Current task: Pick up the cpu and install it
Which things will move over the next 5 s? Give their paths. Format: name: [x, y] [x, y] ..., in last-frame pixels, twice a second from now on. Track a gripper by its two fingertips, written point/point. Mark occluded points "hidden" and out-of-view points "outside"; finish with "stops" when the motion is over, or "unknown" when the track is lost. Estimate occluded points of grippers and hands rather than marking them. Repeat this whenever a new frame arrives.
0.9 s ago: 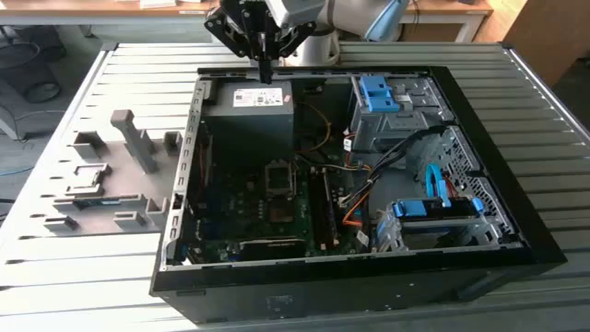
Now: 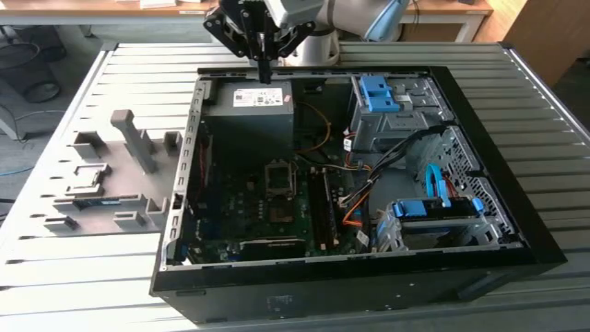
gripper: [266, 81]/[266, 81] [264, 81]/[264, 81] [259, 81]/[259, 81] [255, 82]/[254, 82] [251, 82]/[251, 82] [246, 82]/[246, 82] [241, 82]/[241, 82] [237, 82]/[237, 82] [233, 83]/[233, 83] [230, 83]/[229, 83] [226, 83]/[226, 83]

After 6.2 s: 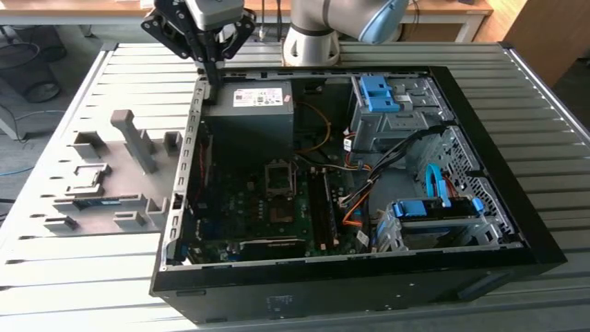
gripper: [217, 83]/[217, 83] [212, 84]/[212, 84] [208, 84]/[208, 84] [204, 84]/[203, 84] [199, 84]/[199, 84] [195, 84]/[194, 84] [190, 85]/[190, 85] [186, 85]/[186, 85] [181, 85]/[181, 85] [176, 85]/[176, 85] [171, 85]/[171, 85]

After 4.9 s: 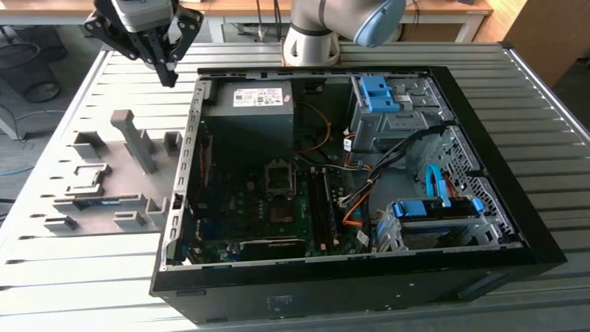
gripper: [172, 85]/[171, 85] [166, 86]/[166, 86] [161, 86]/[161, 86] [157, 86]/[156, 86] [153, 86]/[152, 86] [148, 86]/[148, 86] [143, 87]/[143, 87] [138, 87]/[138, 87] [134, 87]/[134, 87] [129, 87]/[129, 87] [125, 87]/[125, 87]

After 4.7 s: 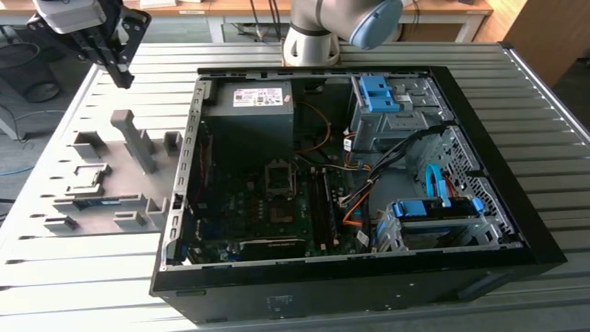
gripper: [127, 87]/[127, 87] [123, 88]/[123, 88] [120, 88]/[119, 88] [115, 88]/[115, 88] [110, 88]/[110, 88] [106, 88]/[106, 88] [102, 89]/[102, 89] [98, 89]/[98, 89] [94, 89]/[93, 89] [90, 89]/[90, 89] [86, 89]/[86, 89]

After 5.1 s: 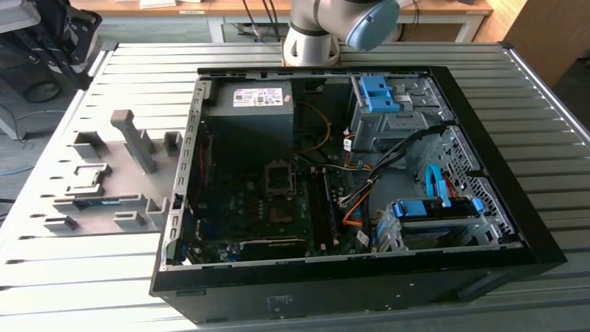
gripper: [86, 89]/[85, 89] [81, 89]/[81, 89] [76, 90]/[76, 90] [70, 90]/[70, 90] [64, 90]/[64, 90] [58, 91]/[58, 91] [53, 92]/[53, 92] [54, 95]/[54, 95] [55, 97]/[55, 97] stops

